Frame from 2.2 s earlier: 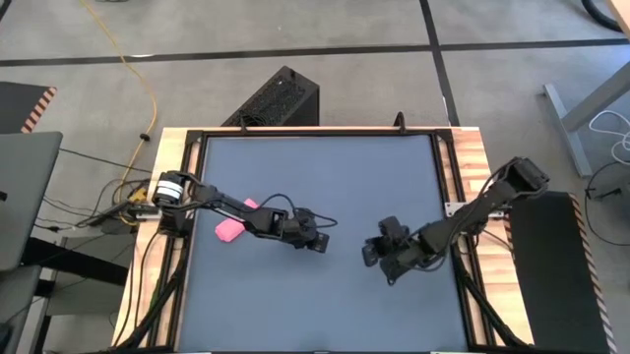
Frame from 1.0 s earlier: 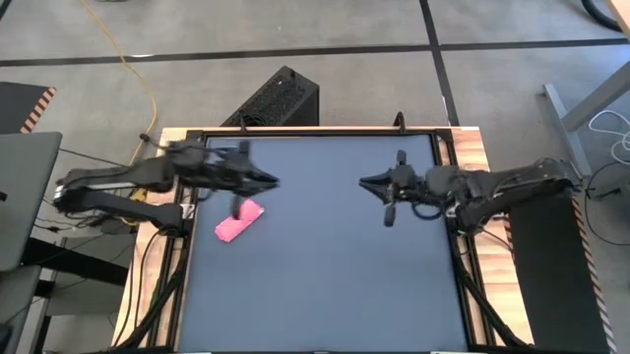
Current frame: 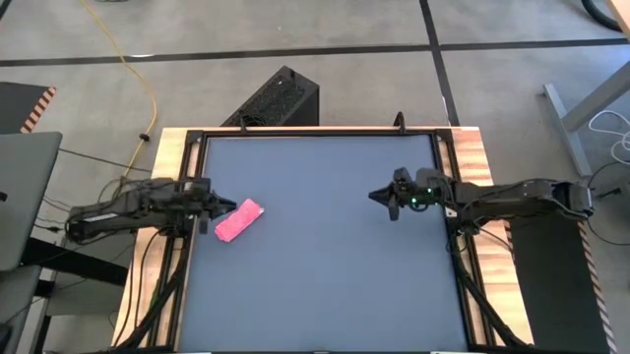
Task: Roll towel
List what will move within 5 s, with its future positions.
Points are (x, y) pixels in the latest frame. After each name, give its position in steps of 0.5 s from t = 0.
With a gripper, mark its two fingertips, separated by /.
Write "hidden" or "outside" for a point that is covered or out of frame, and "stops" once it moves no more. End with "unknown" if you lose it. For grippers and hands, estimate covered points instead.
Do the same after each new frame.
robot's left gripper: (237, 206)/(237, 208) (236, 201)/(237, 202) (237, 218)/(236, 221) (237, 219)/(236, 221) (238, 216)/(237, 219) (239, 204)/(239, 206) (244, 210)/(244, 212) (250, 215)/(249, 218) stops
robot's right gripper: (368, 196)/(369, 194) (377, 219)/(378, 217) (379, 223)/(378, 219) (378, 218)/(378, 214) (384, 213)/(384, 210) (386, 210)/(386, 207) (385, 216)/(385, 212) (385, 216)/(385, 212) (385, 216)/(385, 212) (387, 229)/(386, 225) (386, 216)/(385, 212)

